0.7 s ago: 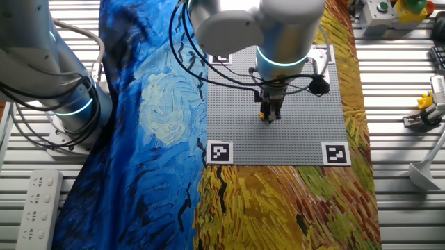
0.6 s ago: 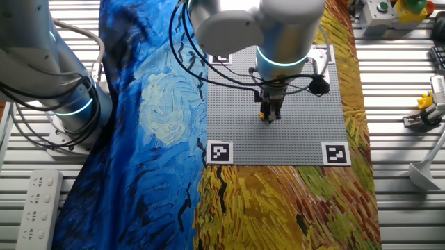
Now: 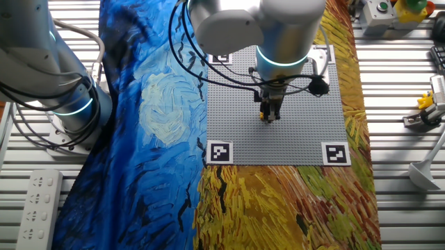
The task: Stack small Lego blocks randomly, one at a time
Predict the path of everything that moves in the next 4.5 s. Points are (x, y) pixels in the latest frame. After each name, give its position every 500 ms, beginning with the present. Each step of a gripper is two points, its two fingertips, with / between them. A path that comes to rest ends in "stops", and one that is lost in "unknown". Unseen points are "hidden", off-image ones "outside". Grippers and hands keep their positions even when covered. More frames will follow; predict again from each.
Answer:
gripper: (267, 113)/(268, 119) (267, 113)/(268, 119) (268, 112)/(268, 118) (268, 112)/(268, 118) (268, 112)/(269, 118) (270, 115)/(270, 115) (269, 116)/(269, 116) (268, 115)/(268, 115) (269, 111)/(269, 111) (271, 106)/(271, 106)

